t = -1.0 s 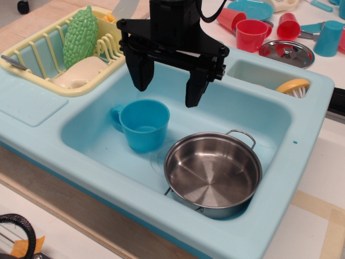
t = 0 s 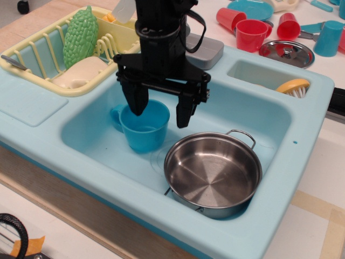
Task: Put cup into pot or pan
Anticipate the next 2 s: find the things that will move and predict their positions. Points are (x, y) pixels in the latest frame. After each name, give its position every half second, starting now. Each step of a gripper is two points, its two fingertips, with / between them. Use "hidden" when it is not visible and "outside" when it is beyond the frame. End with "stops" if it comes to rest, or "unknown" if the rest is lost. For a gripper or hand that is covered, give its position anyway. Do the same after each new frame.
blue plastic cup: (142, 126) (142, 126) (140, 126) (141, 114) (174, 122)
black robot gripper: (138, 115)/(182, 127) (139, 131)/(172, 140) (152, 137)/(164, 144) (157, 125)/(170, 132) (193, 134)/(206, 141)

